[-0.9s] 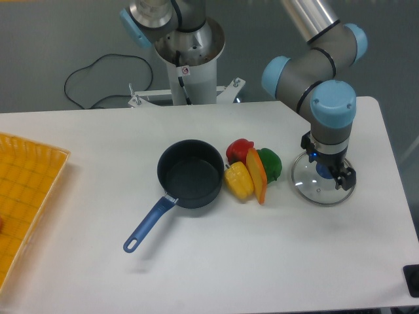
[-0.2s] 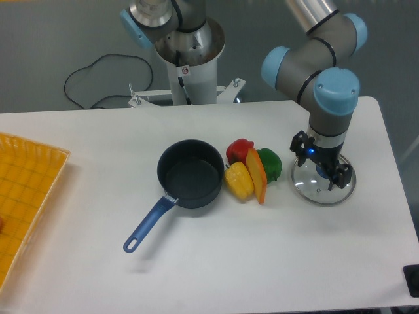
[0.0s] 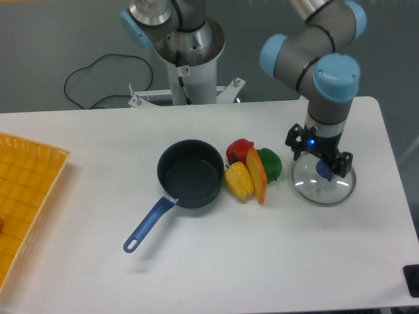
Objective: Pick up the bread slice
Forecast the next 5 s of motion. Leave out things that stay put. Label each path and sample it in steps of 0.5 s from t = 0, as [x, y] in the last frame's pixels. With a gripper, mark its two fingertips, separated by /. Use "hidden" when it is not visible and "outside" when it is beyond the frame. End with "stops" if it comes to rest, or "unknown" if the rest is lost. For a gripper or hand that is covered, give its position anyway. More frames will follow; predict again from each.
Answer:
orange bread slice: [257, 175] [257, 175] [257, 175] [257, 175] [257, 175] [257, 175] [257, 175] [257, 175] [258, 176] [261, 175] [268, 169]
gripper: [330, 180]/[298, 161] [311, 149]/[275, 139] [287, 152]/[250, 148] [278, 156]/[244, 152] [279, 160]/[244, 156] [277, 166]/[243, 162] [271, 167]/[246, 164] [259, 166]/[256, 166] [260, 164]/[260, 164] [263, 162]/[263, 162] [272, 154]/[272, 154]

